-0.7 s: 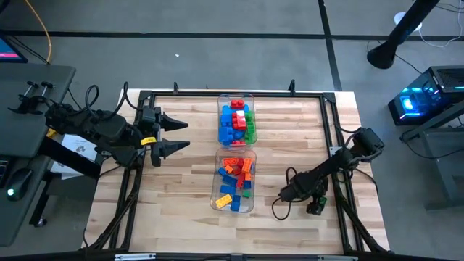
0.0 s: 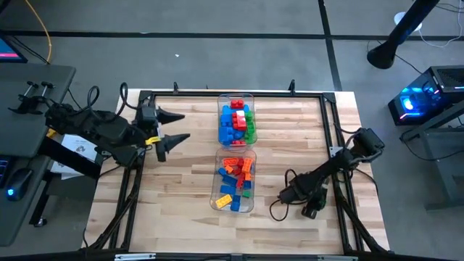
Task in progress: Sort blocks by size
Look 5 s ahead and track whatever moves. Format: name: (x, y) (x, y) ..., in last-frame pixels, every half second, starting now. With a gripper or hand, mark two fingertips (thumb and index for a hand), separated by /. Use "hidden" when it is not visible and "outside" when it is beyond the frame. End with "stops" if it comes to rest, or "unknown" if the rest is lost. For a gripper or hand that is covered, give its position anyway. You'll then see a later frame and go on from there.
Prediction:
robot's left gripper: (186, 117)/(191, 133) (196, 126)/(200, 139) (195, 147)/(192, 158) (186, 138)/(183, 148) (184, 136)/(181, 146) (185, 133)/(184, 143) (186, 136)/(186, 146) (186, 136)/(186, 146) (183, 134)/(183, 143) stops
robot's right gripper: (322, 208)/(325, 202) (257, 201)/(260, 195) (234, 177)/(242, 168) (237, 171)/(248, 162) (248, 178)/(259, 168) (260, 176)/(269, 166) (275, 144)/(276, 137) (280, 150)/(278, 141) (282, 160)/(285, 152) (293, 150)/(291, 141) (294, 154)/(291, 145)

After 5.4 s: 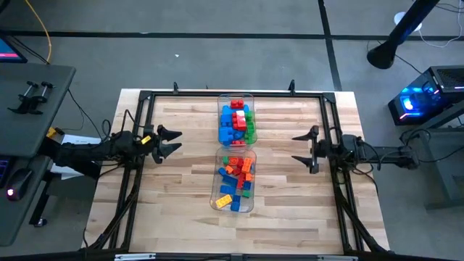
human hand: outside outside outside outside outside outside (0, 200)/(7, 187) (2, 190)/(17, 171) stops

